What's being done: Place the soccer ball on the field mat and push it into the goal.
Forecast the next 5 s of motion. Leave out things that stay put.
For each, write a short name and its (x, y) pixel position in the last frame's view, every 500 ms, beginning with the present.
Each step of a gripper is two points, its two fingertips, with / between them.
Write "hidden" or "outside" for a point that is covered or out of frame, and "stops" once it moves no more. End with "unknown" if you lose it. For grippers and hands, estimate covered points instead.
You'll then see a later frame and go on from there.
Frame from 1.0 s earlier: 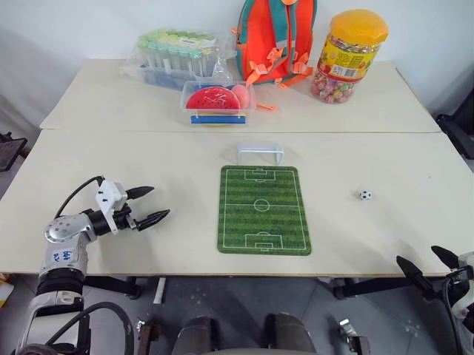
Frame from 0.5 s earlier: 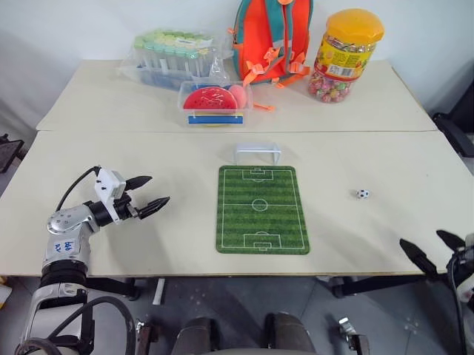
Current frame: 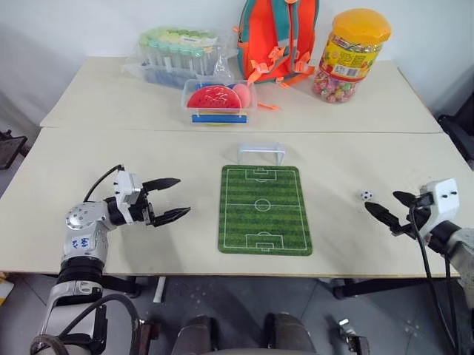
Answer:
small soccer ball: (367, 196) (365, 195) (365, 195) (322, 212) (279, 229) (263, 237) (262, 239) (262, 241) (261, 238) (261, 231) (266, 173)
left gripper: (191, 208)/(181, 180) (190, 211)/(180, 184) (190, 213)/(179, 186) (183, 223)/(174, 194) (177, 234)/(170, 202) (177, 237)/(172, 203) (180, 236)/(175, 201) (184, 235)/(179, 200) (184, 235)/(180, 201) (184, 237)/(180, 203) (190, 222)/(184, 191)
right gripper: (364, 203)/(393, 193) (360, 198)/(380, 190) (355, 195)/(365, 190) (314, 215)/(319, 207) (273, 234)/(274, 223) (257, 245)/(256, 229) (256, 248)/(256, 226) (255, 252)/(256, 223) (255, 244)/(257, 225) (256, 240)/(258, 236) (301, 190)/(303, 186)

